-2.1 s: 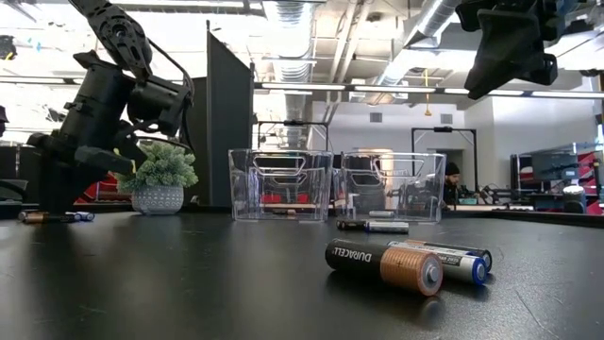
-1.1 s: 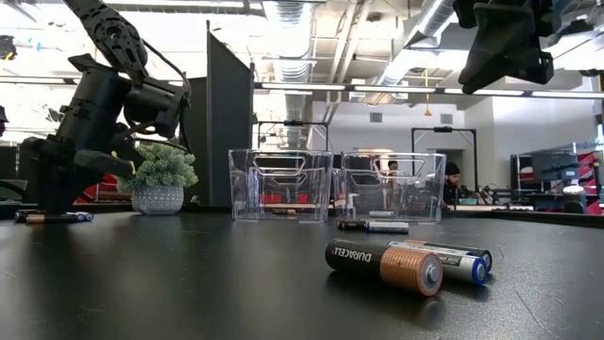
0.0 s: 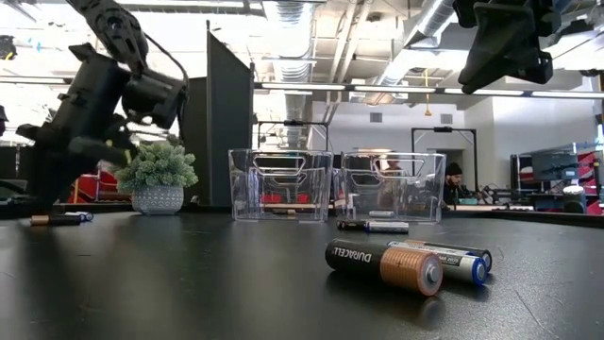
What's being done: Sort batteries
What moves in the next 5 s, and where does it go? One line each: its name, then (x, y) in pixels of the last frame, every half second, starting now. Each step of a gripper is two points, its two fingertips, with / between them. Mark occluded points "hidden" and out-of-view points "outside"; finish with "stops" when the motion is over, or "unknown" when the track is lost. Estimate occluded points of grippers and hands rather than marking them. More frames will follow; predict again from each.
black and copper battery: (24, 210) (142, 143) (244, 93) (272, 126) (282, 179) (286, 207) (289, 213) (294, 214) stops
left gripper: (33, 212)/(29, 208) (148, 144)/(143, 141) (250, 93)/(245, 91) (277, 125)/(272, 124) (285, 180)/(280, 178) (287, 201)/(282, 198) (287, 169)/(282, 166) (241, 123)/(240, 119) (172, 95)/(178, 89) (142, 119)/(149, 113) (112, 143)/(120, 137)

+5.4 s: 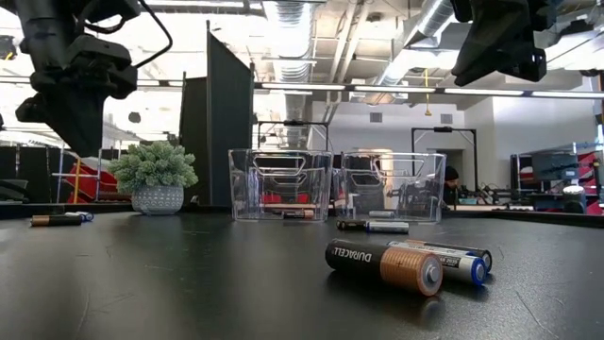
black and copper battery: (56, 220) (56, 220) (56, 220) (56, 220) (56, 220) (56, 221) (66, 215) (122, 173) (194, 130) (266, 87) (286, 154)
left gripper: (88, 161)/(97, 157) (69, 186)/(77, 181) (63, 208)/(70, 201) (55, 221)/(61, 214) (51, 226)/(56, 219) (51, 226)/(54, 220) (60, 221)/(64, 215) (119, 178)/(123, 172) (195, 133)/(195, 129) (272, 89)/(267, 87) (289, 155)/(284, 153)
right gripper: (459, 86)/(452, 74) (459, 86)/(452, 74) (459, 86)/(452, 74) (459, 86)/(452, 74) (459, 86)/(452, 74) (459, 86)/(452, 74) (459, 86)/(452, 74) (458, 85)/(451, 73) (452, 84)/(446, 72) (446, 83)/(441, 72) (435, 88)/(428, 76)

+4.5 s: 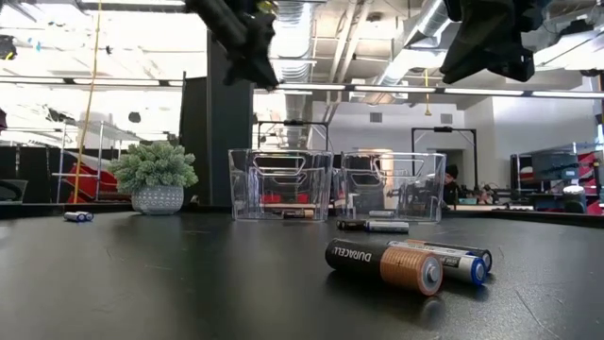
black and copper battery: (266, 87) (286, 154) (286, 205) (285, 213) stops
left gripper: (272, 89)/(267, 87) (289, 155)/(284, 153) (289, 206)/(284, 204) (289, 207)/(281, 204) (283, 155)/(278, 153) (246, 89)/(254, 86) (158, 94)/(172, 90) (133, 128)/(146, 125) (107, 163)/(120, 159) (87, 195)/(100, 193) (88, 210)/(101, 206)
right gripper: (446, 83)/(441, 72) (435, 88)/(428, 76) (435, 88)/(428, 76) (430, 92)/(423, 80) (431, 92)/(424, 81) (439, 87)/(431, 76) (450, 77)/(446, 64) (445, 79)/(441, 66) (439, 80)/(435, 67) stops

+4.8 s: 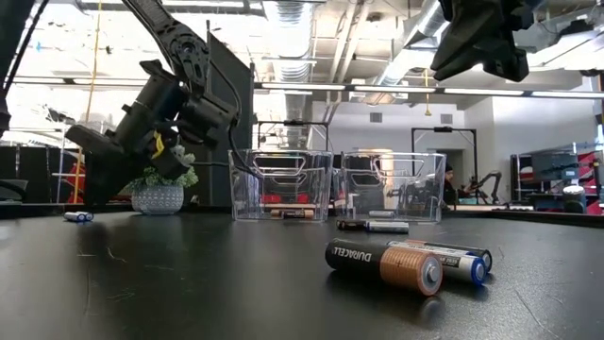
silver and blue battery: (83, 216) (83, 216) (83, 216) (83, 216) (83, 216) (85, 216) (86, 216) (112, 215) (132, 215) (129, 215) (128, 209)
left gripper: (88, 209)/(101, 205) (89, 212)/(102, 208) (84, 212)/(97, 208) (82, 212)/(91, 210) (77, 214)/(91, 212) (80, 215)/(94, 212) (81, 215)/(96, 212) (102, 203)/(116, 200) (126, 221)/(142, 215) (126, 221)/(136, 216) (125, 214)/(132, 210)

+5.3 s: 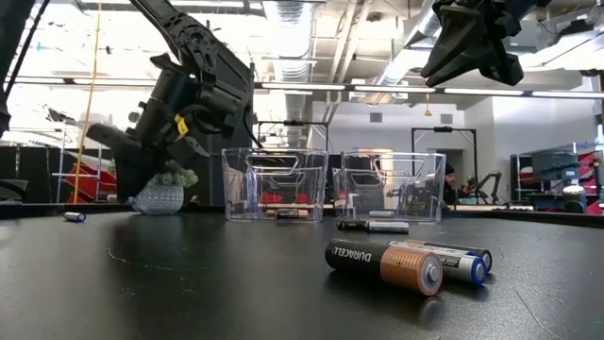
silver and blue battery: (130, 200) (129, 173) (210, 112) (329, 102) (375, 157) (375, 197) (371, 208) (369, 213) stops
left gripper: (125, 204)/(132, 200) (125, 175)/(133, 171) (209, 113)/(213, 110) (329, 101)/(333, 97) (375, 158)/(379, 155) (374, 200)/(378, 197) (371, 202)/(377, 199) (366, 162)/(372, 159) (312, 142)/(317, 140) (226, 156)/(231, 154) (140, 170)/(145, 168)

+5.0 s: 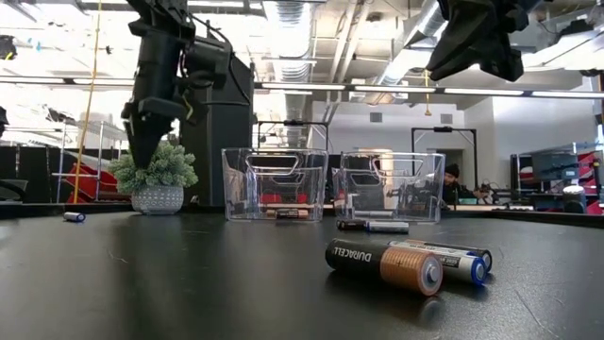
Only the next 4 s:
black and copper battery: (293, 214) (293, 214) (293, 214) (294, 214) (295, 214) (297, 214) (303, 214) stops
silver and blue battery: (75, 216) (75, 216) (75, 216) (71, 217) (68, 217) (66, 217) (68, 217) (71, 217) (93, 213)
clear plastic bin: (275, 184) (275, 184) (275, 184) (276, 185) (277, 185) (279, 185) (284, 186) stops
left gripper: (140, 170)/(145, 168) (117, 175)/(126, 172) (76, 193)/(98, 192) (64, 203)/(89, 199) (51, 213)/(81, 207) (43, 221)/(73, 214) (55, 223)/(72, 216) (64, 223)/(73, 216) (87, 219)/(95, 213)

